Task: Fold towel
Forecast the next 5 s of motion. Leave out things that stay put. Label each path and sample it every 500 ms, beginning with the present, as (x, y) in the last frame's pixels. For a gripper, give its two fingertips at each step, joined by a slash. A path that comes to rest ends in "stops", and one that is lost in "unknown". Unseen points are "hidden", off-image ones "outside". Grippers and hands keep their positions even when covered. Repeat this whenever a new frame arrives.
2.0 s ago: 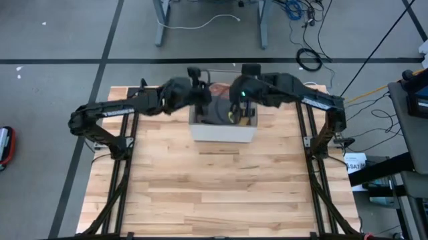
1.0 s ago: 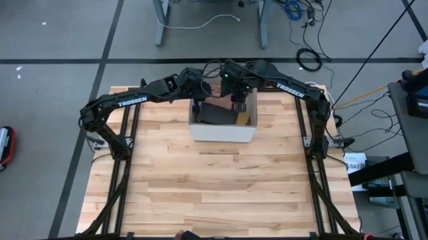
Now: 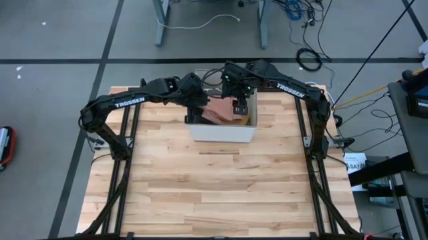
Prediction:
robot's left gripper: (203, 101)/(203, 109) (200, 103)/(200, 112) (198, 113)/(197, 122) (166, 113)/(166, 124) (163, 129)/(162, 139) (173, 138)/(173, 147) (171, 137)/(171, 146) (166, 135)/(166, 143) stops
robot's right gripper: (236, 104)/(237, 95) (233, 106)/(234, 97) (252, 115)/(249, 103) (288, 138)/(282, 125) (283, 149)/(277, 137) (272, 156)/(267, 145) (276, 157)/(271, 146) (277, 156)/(273, 145) (274, 153)/(271, 142) stops

